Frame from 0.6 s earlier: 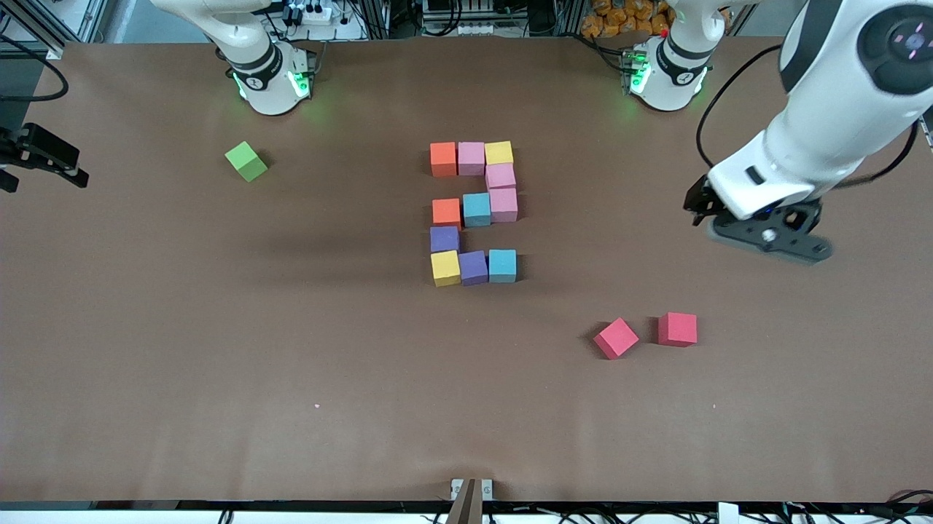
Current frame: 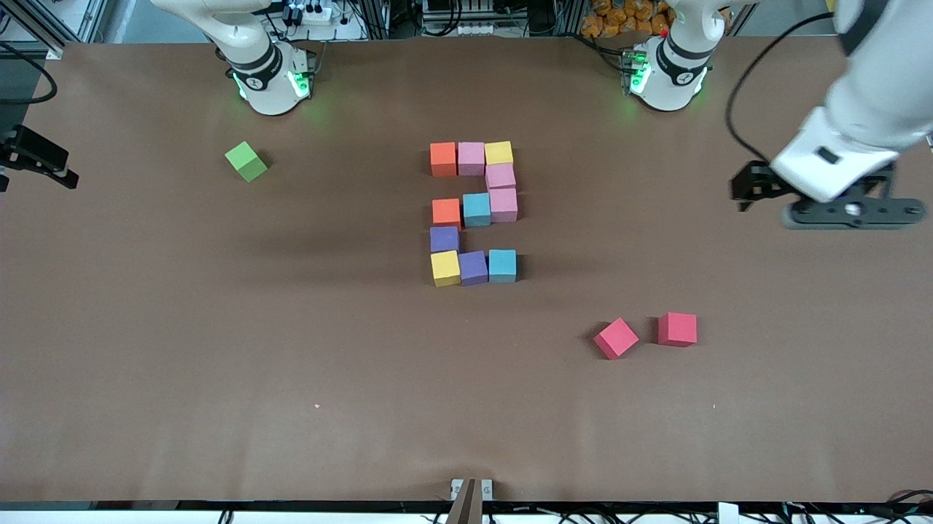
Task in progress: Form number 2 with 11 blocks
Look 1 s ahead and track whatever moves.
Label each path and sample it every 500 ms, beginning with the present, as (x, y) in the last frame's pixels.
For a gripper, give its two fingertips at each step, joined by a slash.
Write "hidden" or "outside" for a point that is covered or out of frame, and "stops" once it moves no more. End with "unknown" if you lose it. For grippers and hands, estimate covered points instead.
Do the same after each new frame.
robot's left gripper: (740, 207)/(807, 206) (795, 196)/(864, 197) (816, 195)/(884, 193)

